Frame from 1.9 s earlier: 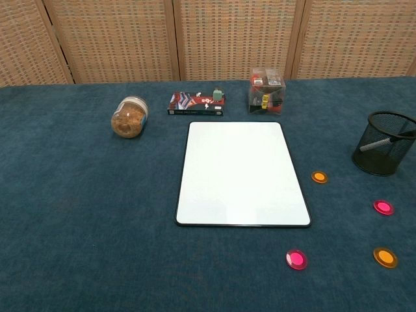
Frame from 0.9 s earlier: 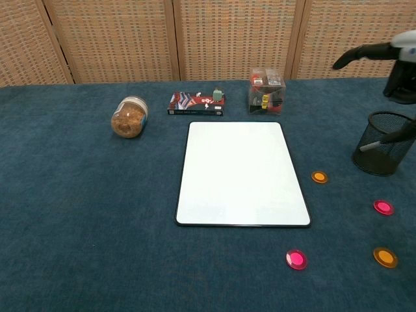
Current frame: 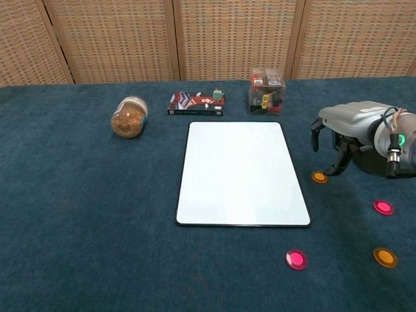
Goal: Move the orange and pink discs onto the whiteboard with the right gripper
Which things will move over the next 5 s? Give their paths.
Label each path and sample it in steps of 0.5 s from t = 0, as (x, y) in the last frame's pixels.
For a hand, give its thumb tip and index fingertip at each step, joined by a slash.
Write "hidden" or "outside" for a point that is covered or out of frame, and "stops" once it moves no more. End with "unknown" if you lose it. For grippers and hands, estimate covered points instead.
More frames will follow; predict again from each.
orange disc: (319, 177) (319, 177) (319, 177) (319, 177) (319, 177) (286, 154) (239, 174) (226, 183) stops
grey robot hand: (324, 173)/(315, 150) (327, 177)/(318, 158) (324, 182)/(315, 164) (324, 184)/(317, 169) (324, 185)/(317, 171) (290, 162)/(285, 147) (244, 177)/(233, 148) (281, 180)/(268, 148) (354, 202)/(337, 173) (379, 214)/(364, 188) (386, 220)/(370, 196)

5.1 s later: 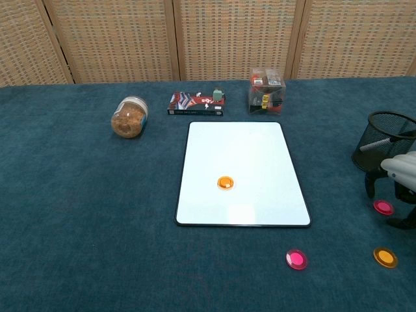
pink disc: (384, 207) (384, 209) (379, 209) (320, 174) (278, 165) (270, 173) stops
grey robot hand: (387, 222)/(371, 197) (390, 218)/(380, 200) (384, 218)/(376, 200) (324, 183)/(319, 165) (282, 171)/(278, 153) (297, 176)/(285, 150) (362, 215)/(343, 187) (389, 252)/(367, 221) (393, 268)/(370, 239) (392, 269)/(369, 240) (391, 270)/(370, 244)

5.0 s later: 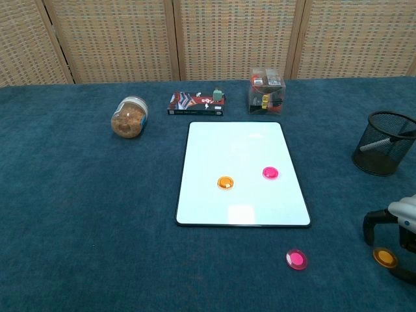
orange disc: (385, 257) (377, 251) (334, 211) (264, 192) (218, 199) (218, 209) stops
grey robot hand: (391, 270)/(370, 244) (381, 264)/(368, 241) (337, 223)/(326, 202) (265, 202)/(258, 184) (221, 208)/(213, 186) (228, 215)/(214, 183) (299, 246)/(281, 216) (306, 272)/(286, 240) (300, 278)/(280, 246) (296, 280)/(281, 253) (296, 272)/(288, 253)

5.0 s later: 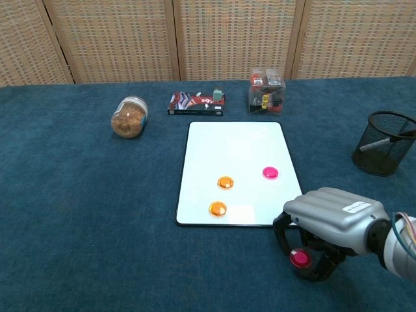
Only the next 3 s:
pink disc: (300, 258) (307, 254) (305, 252) (291, 226) (275, 194) (277, 189) (276, 194)
grey robot hand: (296, 272)/(288, 253) (302, 267)/(295, 251) (300, 265)/(292, 248) (286, 238)/(280, 222) (269, 205)/(265, 191) (272, 199)/(268, 186) (273, 204)/(261, 182)

